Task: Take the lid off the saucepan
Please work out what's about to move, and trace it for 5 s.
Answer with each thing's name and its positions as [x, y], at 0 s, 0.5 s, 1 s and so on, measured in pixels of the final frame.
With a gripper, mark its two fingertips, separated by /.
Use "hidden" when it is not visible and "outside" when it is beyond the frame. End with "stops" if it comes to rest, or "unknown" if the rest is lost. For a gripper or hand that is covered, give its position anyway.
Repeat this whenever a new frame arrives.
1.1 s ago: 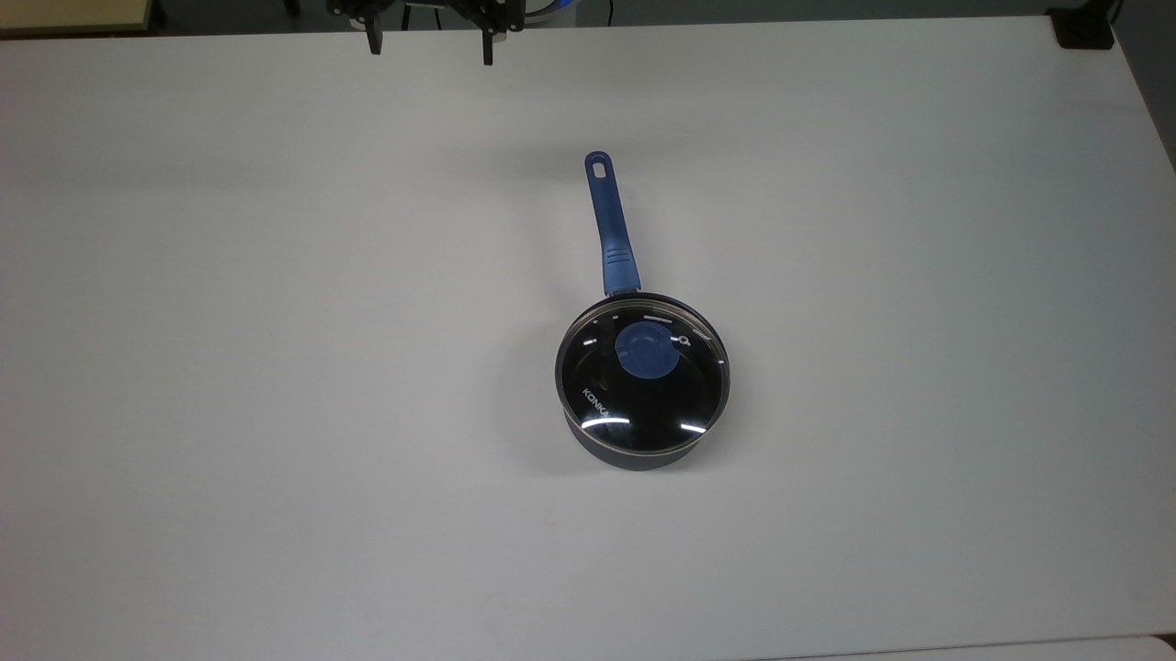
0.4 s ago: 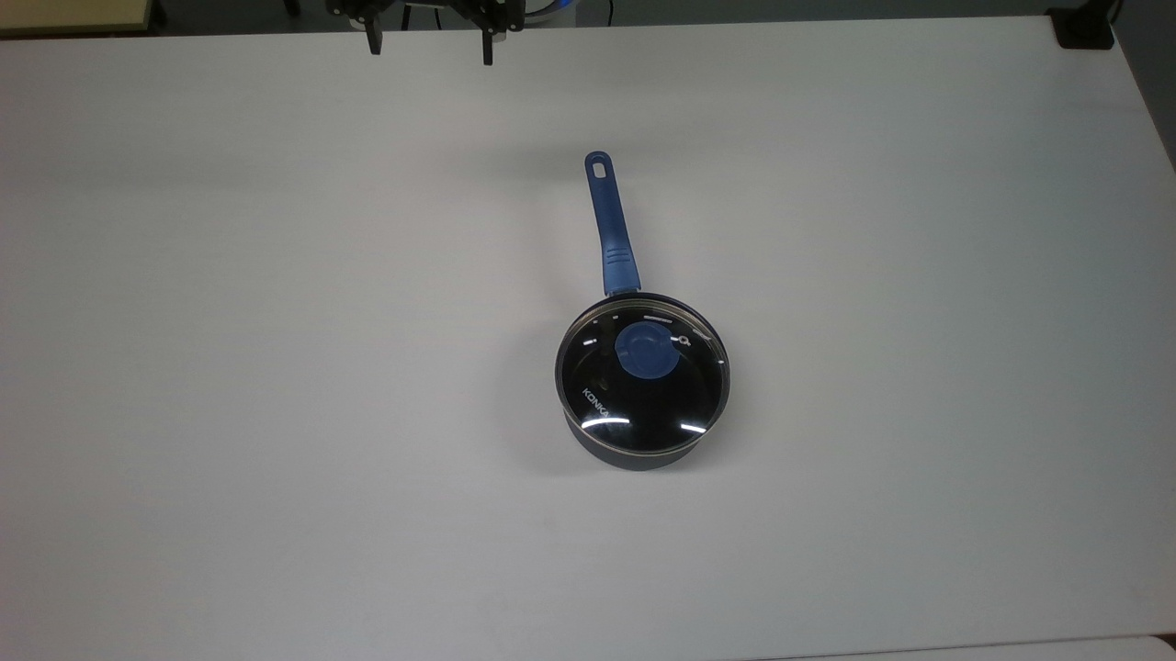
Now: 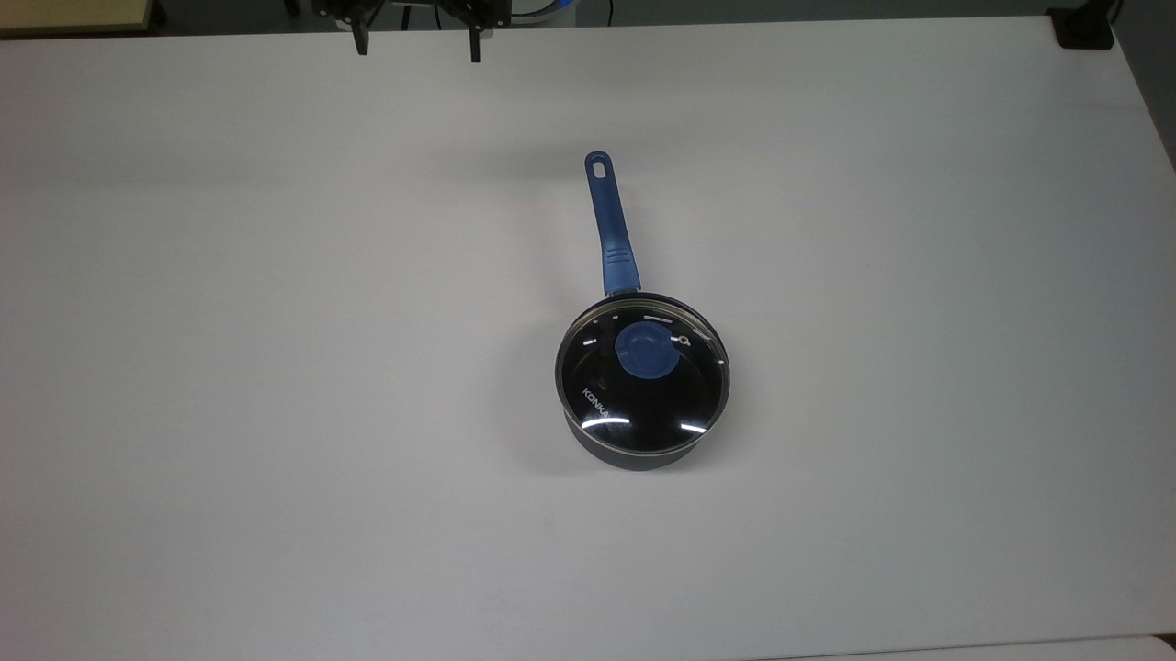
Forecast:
glass lid with blue knob: [643, 375] [643, 375] [643, 375] [643, 375] [642, 375] [639, 377] [638, 380] [604, 373] [537, 329] [480, 258] [489, 248]
gripper: [369, 50]/[470, 57] [365, 61]/[471, 65] [481, 215]/[587, 211] [604, 320]/[699, 306] [597, 346]/[684, 333] [596, 357]/[672, 346] [609, 370]/[672, 359] [607, 372]/[664, 362] [472, 305]/[529, 298] [457, 248]/[506, 239] [457, 239]/[516, 228]

